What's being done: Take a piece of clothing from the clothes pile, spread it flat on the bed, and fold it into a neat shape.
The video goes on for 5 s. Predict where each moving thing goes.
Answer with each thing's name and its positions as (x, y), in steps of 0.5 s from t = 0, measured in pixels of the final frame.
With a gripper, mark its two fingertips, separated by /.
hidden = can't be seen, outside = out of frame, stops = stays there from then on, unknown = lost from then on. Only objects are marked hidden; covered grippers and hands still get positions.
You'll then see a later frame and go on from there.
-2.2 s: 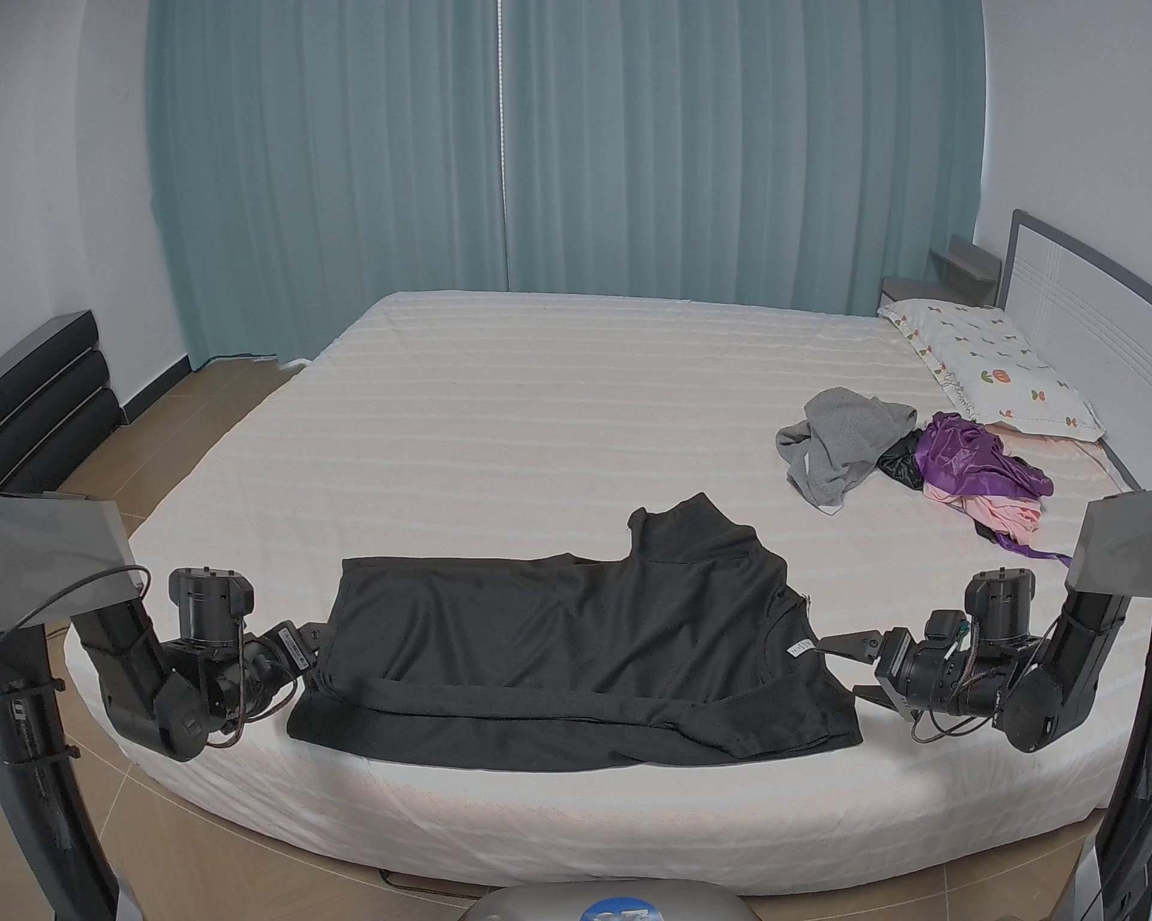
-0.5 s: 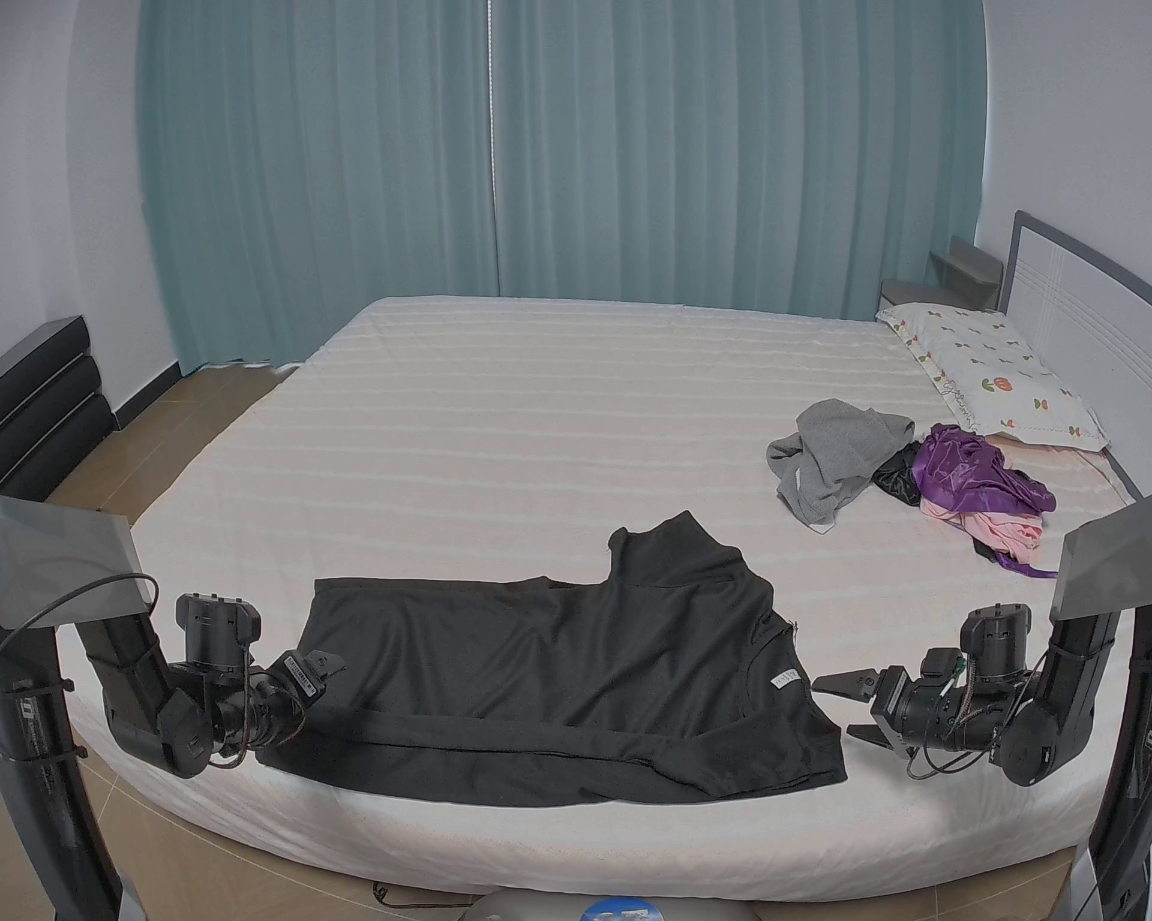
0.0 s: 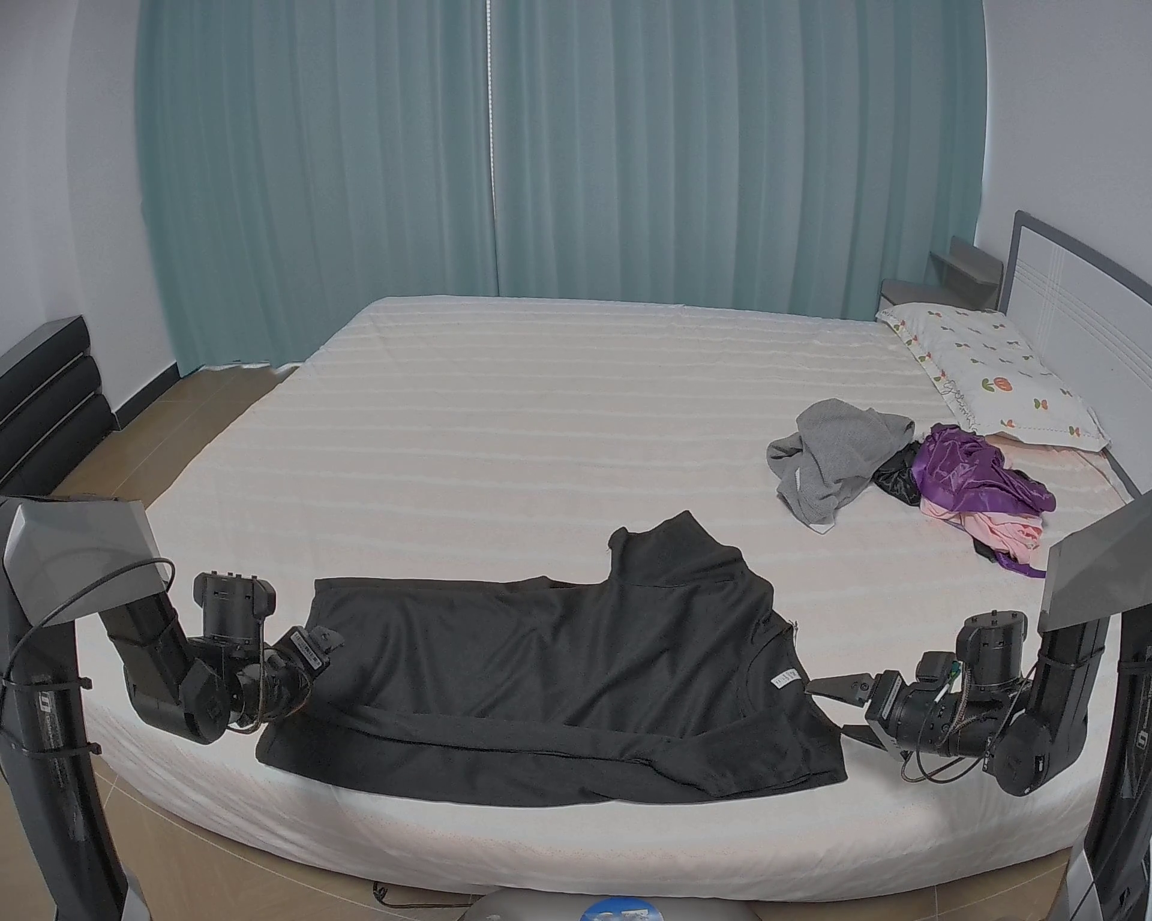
robot's left gripper: (287, 690)/(338, 643) (271, 661)/(309, 603) (273, 707)/(320, 655) (293, 687)/(296, 684) (291, 679)/(294, 676) (291, 683)/(294, 680) (291, 686)/(293, 683) (291, 687)/(293, 684) (291, 688)/(294, 685) (278, 674)/(281, 671) (276, 669)/(279, 666)
robot's right gripper: (811, 688)/(845, 729) (810, 690)/(845, 731) (810, 691)/(845, 732) (811, 688)/(845, 728) (777, 671)/(820, 698) (751, 683)/(797, 697) (746, 686)/(789, 696) (739, 711)/(788, 704) (774, 701)/(777, 701) (801, 685)/(804, 686) (805, 677)/(808, 677)

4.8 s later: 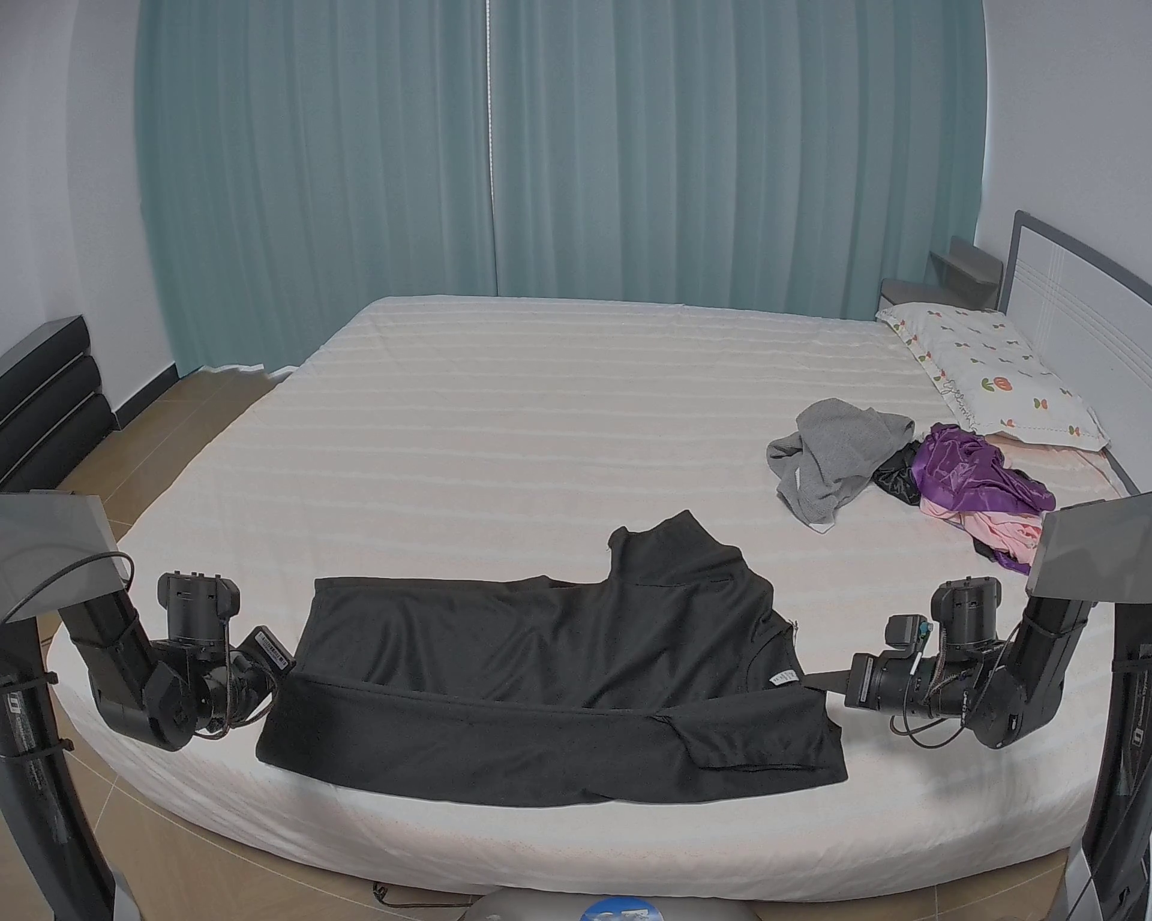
black shirt: (565, 682) (565, 682) (565, 682) (565, 682) (565, 682) (566, 668) (567, 652) stops
robot's left gripper: (276, 670)/(279, 667) (279, 672)/(281, 669) (287, 678)/(289, 675) (269, 705)/(312, 657) (262, 713)/(306, 659) (268, 729)/(307, 671) (275, 730)/(313, 674) stops
robot's right gripper: (807, 680)/(810, 681) (800, 672)/(802, 673) (794, 677)/(797, 678) (775, 678)/(805, 687) (762, 675)/(806, 719) (735, 701)/(786, 749) (727, 680)/(777, 730) (723, 685)/(775, 735) (742, 697)/(761, 716) (751, 699)/(754, 702) (756, 719)/(759, 721)

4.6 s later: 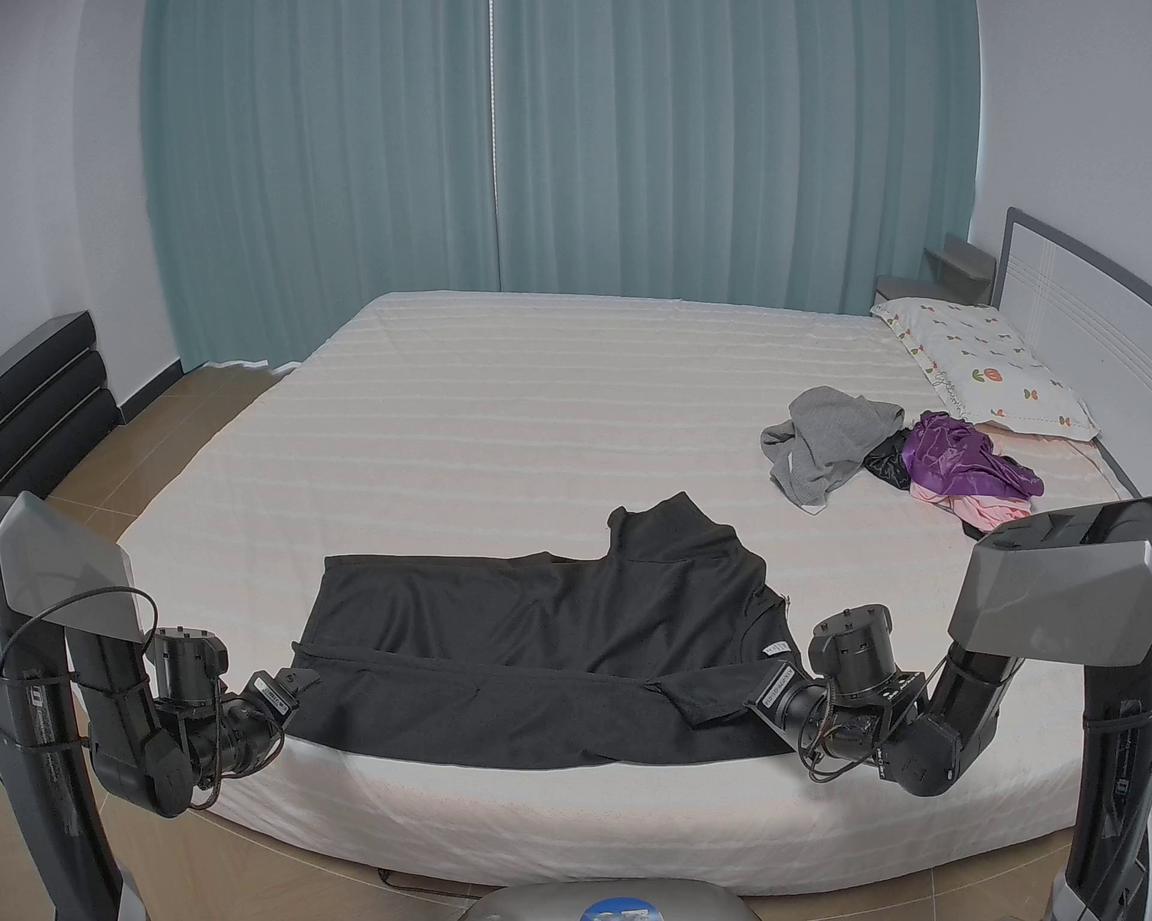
robot's right gripper: (751, 700)/(754, 703) (756, 721)/(760, 724) (745, 677)/(798, 727) (754, 646)/(804, 691) (758, 658)/(790, 684) (792, 664)/(795, 666) (760, 646)/(807, 679) (784, 669)/(788, 671) (797, 659)/(800, 661) (795, 653)/(809, 662) (787, 629)/(828, 671)

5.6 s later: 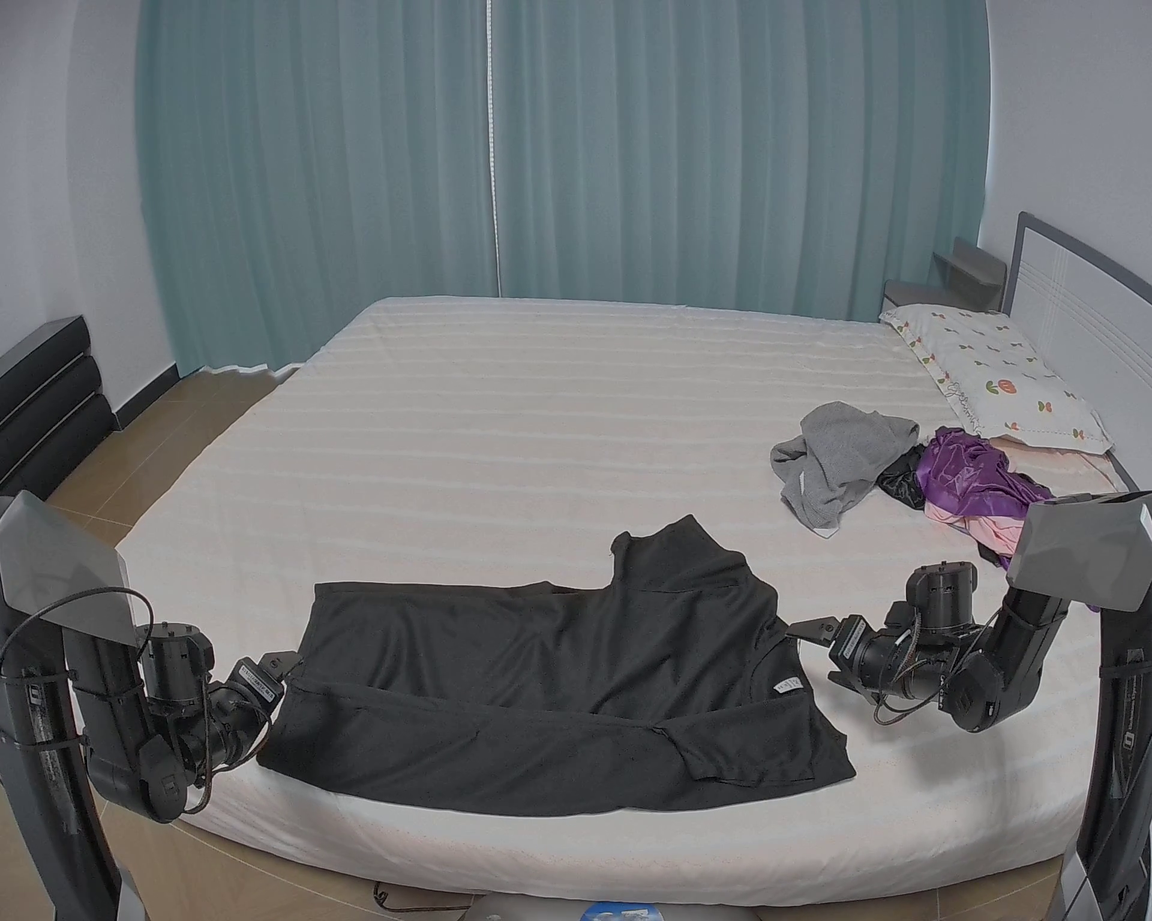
black shirt: (571, 689) (589, 694) (598, 698) (598, 698) (598, 698) (598, 698) (594, 695) stops
robot's left gripper: (259, 717)/(295, 660) (264, 706)/(301, 650) (297, 642)/(341, 589) (326, 574)/(376, 531) (334, 593)/(385, 558) (348, 594)/(370, 576) (333, 565)/(336, 562) stops
robot's right gripper: (791, 632)/(831, 675) (791, 622)/(829, 668) (793, 618)/(829, 665) (791, 620)/(827, 668) (790, 622)/(826, 669) (790, 624)/(826, 671) (786, 602)/(826, 646) (750, 548)/(800, 585) (726, 526)/(780, 554) (740, 546)/(773, 563) (767, 536)/(770, 537)

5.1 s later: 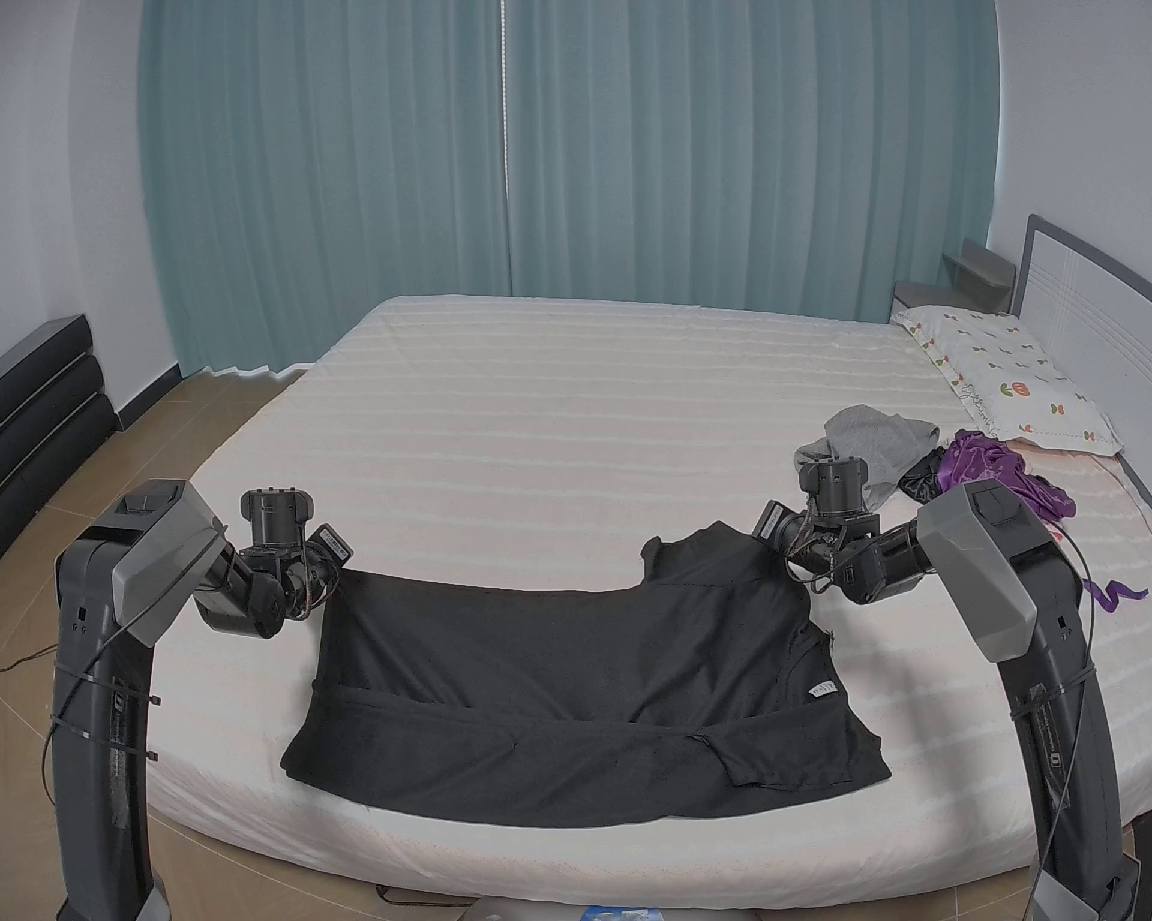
black shirt: (589, 691) (580, 678) (573, 671) (571, 671) (572, 666) (572, 666) (576, 676) (579, 686) (580, 698) (581, 711) (583, 718)
robot's left gripper: (329, 559)/(332, 556) (310, 542)/(313, 539) (304, 533)/(307, 530) (299, 526)/(302, 523) (298, 523)/(302, 519) (298, 525)/(301, 522) (302, 542)/(306, 539) (299, 560)/(303, 557) (302, 577)/(306, 574) (298, 606)/(302, 603) (297, 647)/(301, 644)
robot's right gripper: (768, 530)/(771, 531) (783, 511)/(786, 513) (791, 501)/(793, 504) (791, 517)/(794, 519) (799, 508)/(802, 510) (801, 509)/(804, 511) (800, 521)/(803, 524) (802, 540)/(804, 542) (810, 563)/(813, 565) (819, 602)/(822, 604) (816, 657)/(819, 659)

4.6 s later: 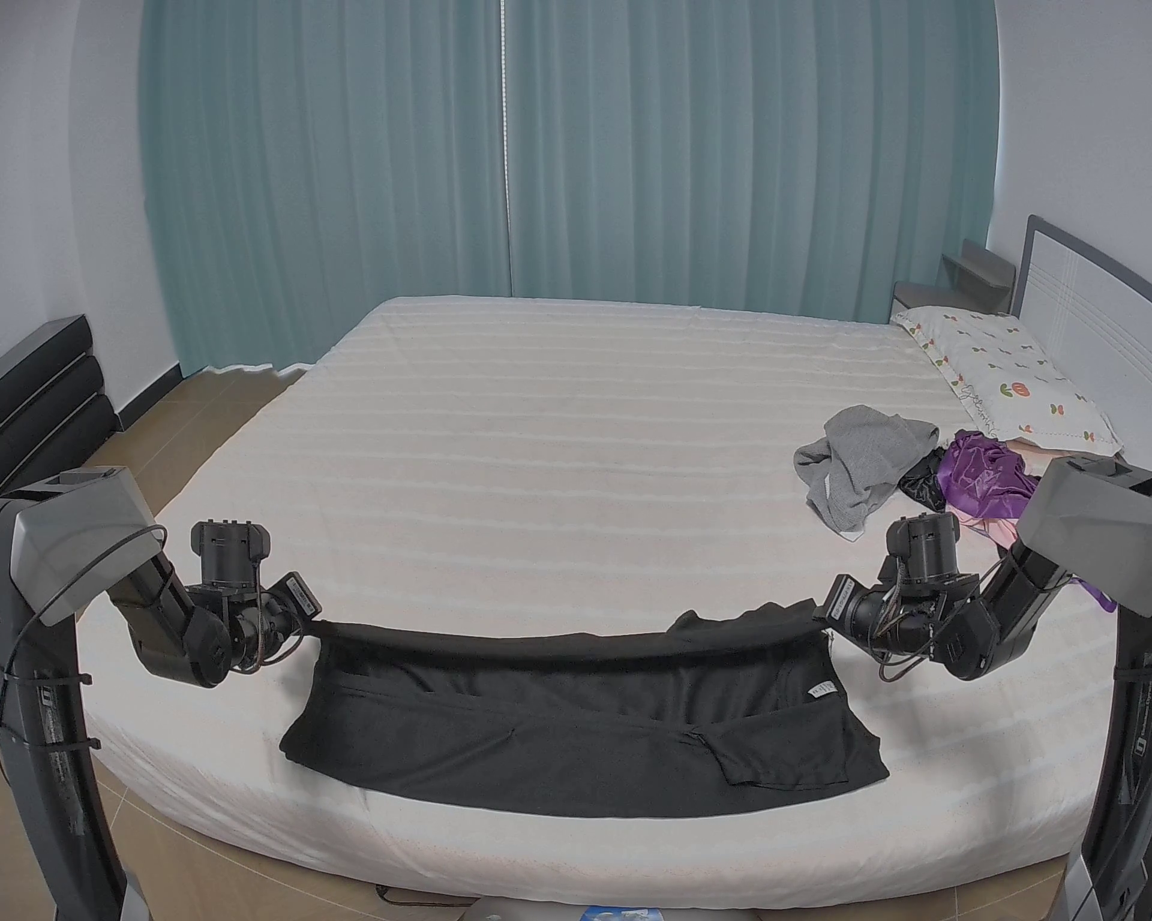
robot's left gripper: (298, 611)/(301, 609) (297, 652)/(302, 650) (297, 670)/(308, 664) (271, 664)/(330, 628) (293, 630)/(346, 589) (319, 622)/(321, 619) (303, 619)/(306, 616) (303, 647)/(351, 610) (321, 617)/(324, 615) (307, 618)/(310, 616) (308, 614)/(310, 612)
robot's right gripper: (819, 614)/(822, 616) (815, 664)/(818, 666) (809, 693)/(815, 695) (791, 630)/(847, 659) (789, 604)/(836, 648) (787, 610)/(833, 653) (785, 617)/(831, 659) (785, 615)/(831, 659) (785, 613)/(831, 658) (784, 610)/(830, 654) (786, 597)/(831, 640)

